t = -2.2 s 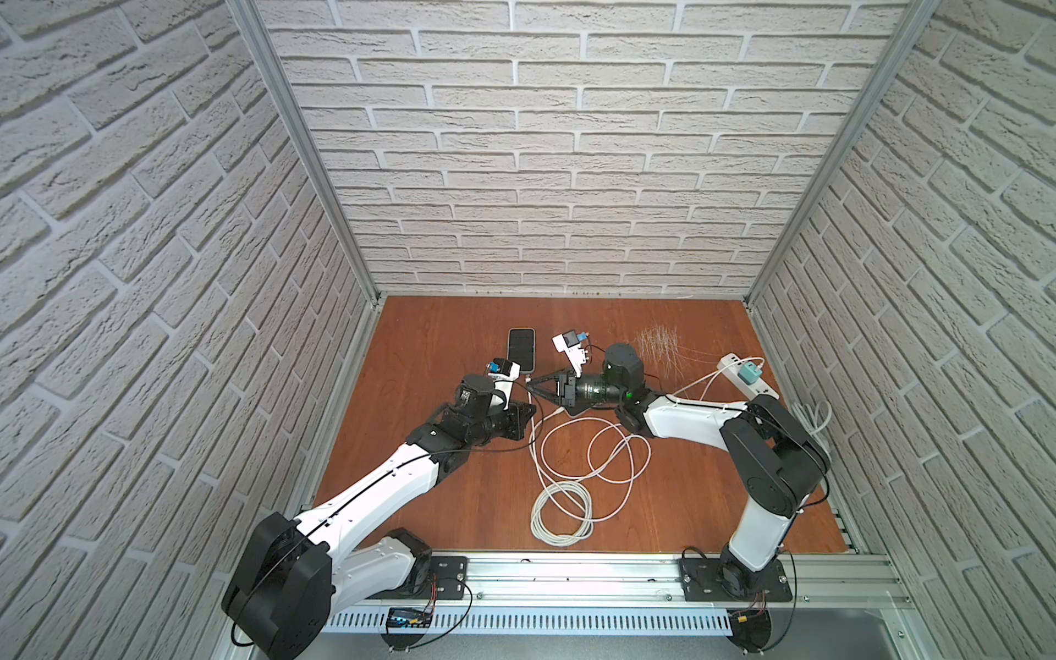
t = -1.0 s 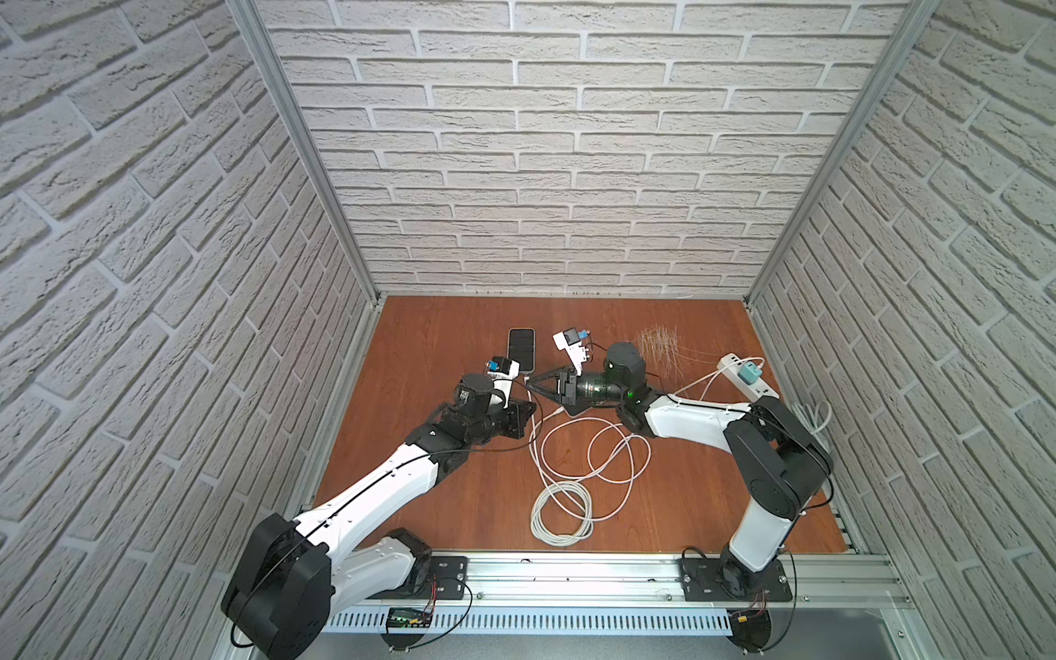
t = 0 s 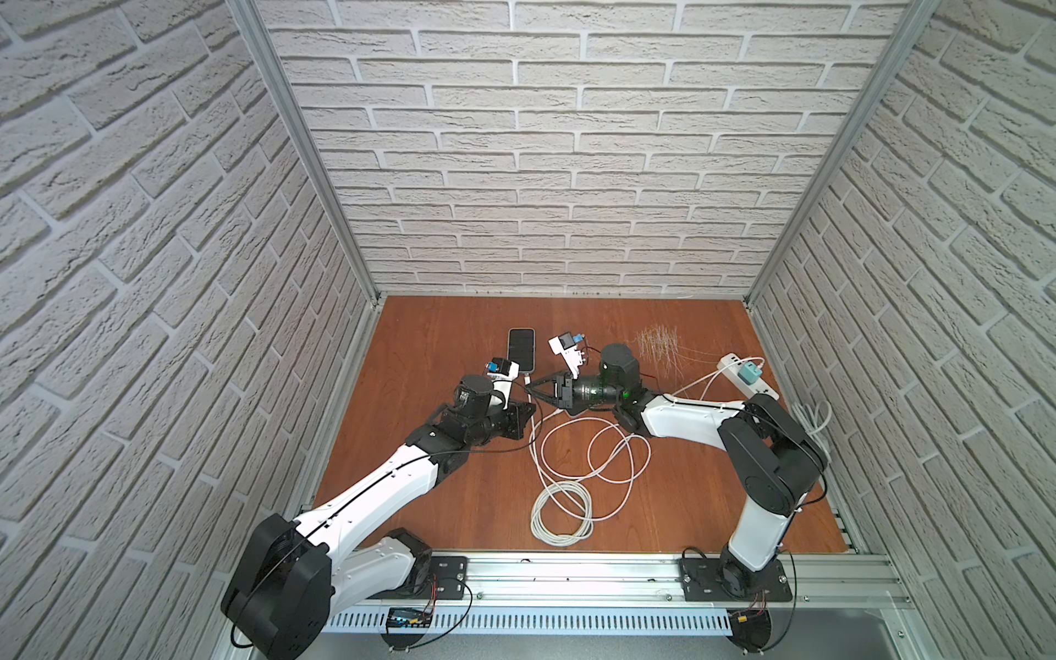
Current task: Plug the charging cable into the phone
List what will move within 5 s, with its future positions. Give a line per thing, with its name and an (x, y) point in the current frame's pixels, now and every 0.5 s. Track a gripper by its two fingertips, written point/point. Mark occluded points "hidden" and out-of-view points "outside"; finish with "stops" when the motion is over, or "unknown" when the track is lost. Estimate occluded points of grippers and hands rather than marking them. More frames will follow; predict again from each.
left gripper: (535, 416)/(535, 408) (535, 416)/(535, 408) (535, 416)/(535, 408) (523, 408)/(520, 395) (502, 380)/(494, 358) (508, 349)/(504, 329) (511, 339)/(519, 325) (507, 346)/(541, 343) (507, 348)/(540, 346) (507, 348)/(538, 348) (504, 362)/(538, 362)
right gripper: (525, 384)/(530, 393) (526, 384)/(530, 392) (526, 385)/(530, 391) (534, 385)/(537, 390) (553, 383)/(556, 391) stops

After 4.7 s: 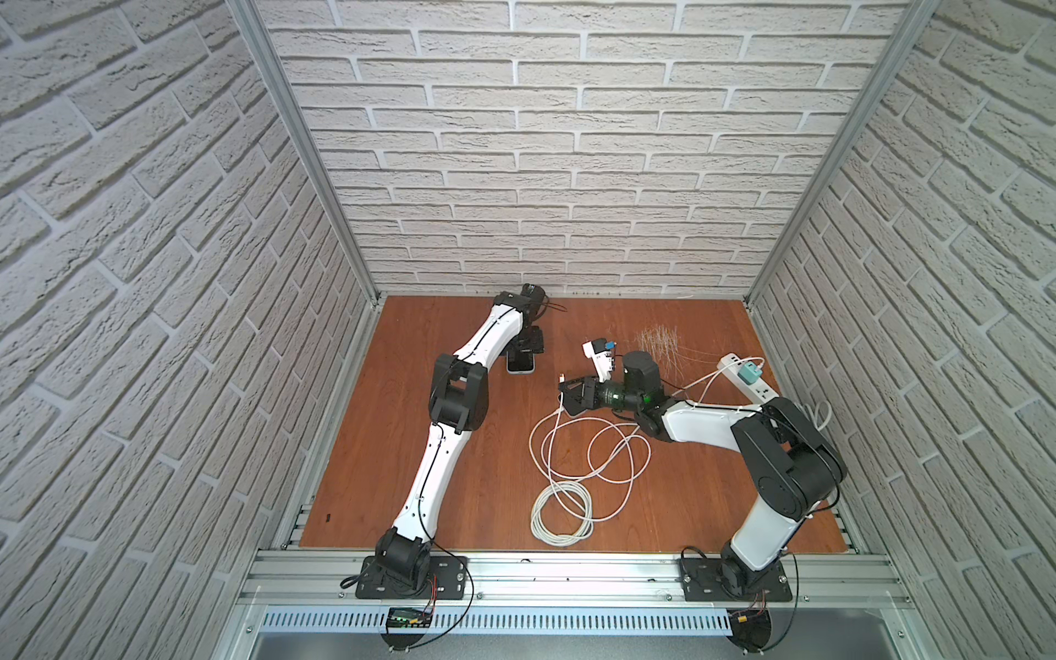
black smartphone: (521, 350) (518, 373) (515, 396) (513, 414) (515, 414) (499, 378) (502, 359) (512, 362) (514, 367) stops
left gripper: (507, 348)/(538, 348) (502, 371)/(538, 371) (497, 392)/(537, 391) (494, 408)/(536, 406) (496, 408)/(535, 406) (482, 377)/(518, 368) (485, 362)/(520, 349) (494, 365)/(528, 352) (496, 369)/(531, 356) stops
right gripper: (559, 384)/(561, 393) (559, 384)/(561, 393) (560, 384)/(562, 393) (561, 384)/(563, 393) (561, 384)/(563, 393) (550, 393)/(553, 400) (532, 405)/(535, 411) stops

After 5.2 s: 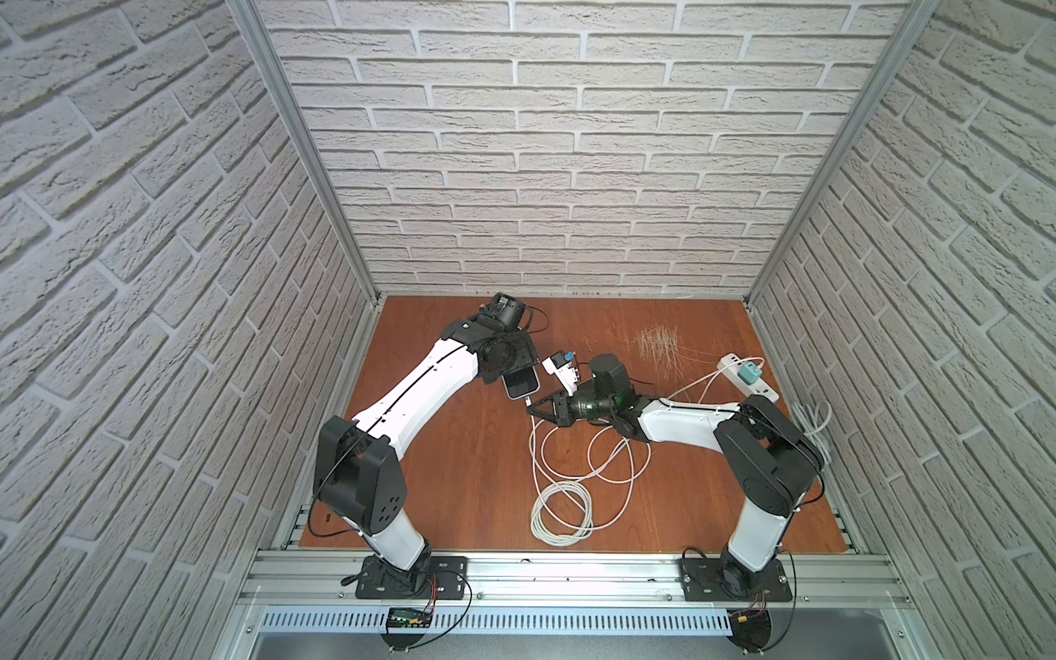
black smartphone: (515, 373) (517, 373) (518, 375) (521, 384) (525, 394) (503, 398) (469, 398) (465, 408) stops
left gripper: (497, 375)/(531, 361) (499, 375)/(533, 363) (500, 376)/(535, 365) (503, 386)/(539, 374) (507, 396)/(541, 383) (485, 403)/(518, 384) (452, 408)/(480, 383) (450, 417)/(474, 389) (450, 423)/(474, 393) (448, 417)/(464, 383) (449, 408)/(443, 376)
right gripper: (526, 408)/(530, 414) (526, 408)/(530, 414) (526, 408)/(530, 414) (529, 417)/(533, 422) (533, 424)/(536, 431) (533, 408)/(536, 417) (535, 404)/(540, 414) (536, 406)/(541, 416) (536, 407)/(541, 417) (574, 388)/(579, 409) (656, 367)/(658, 400)

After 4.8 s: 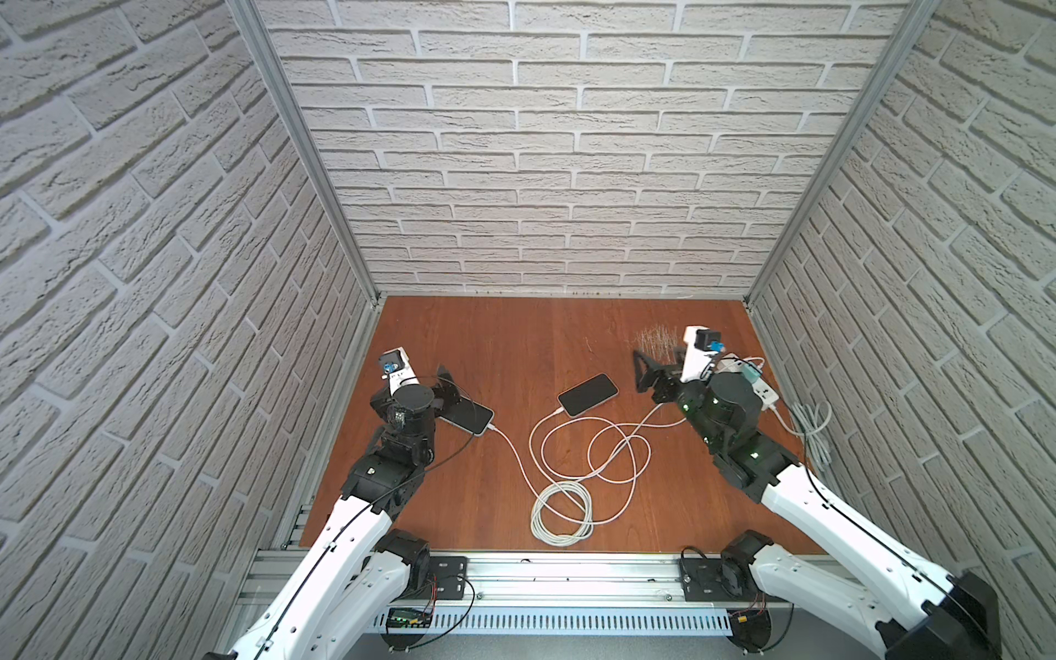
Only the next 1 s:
left gripper: (452, 404)/(442, 368) (443, 417)/(444, 393) (447, 413)/(446, 389)
right gripper: (635, 350)/(640, 389) (699, 401)/(694, 420) (688, 389)/(685, 410)

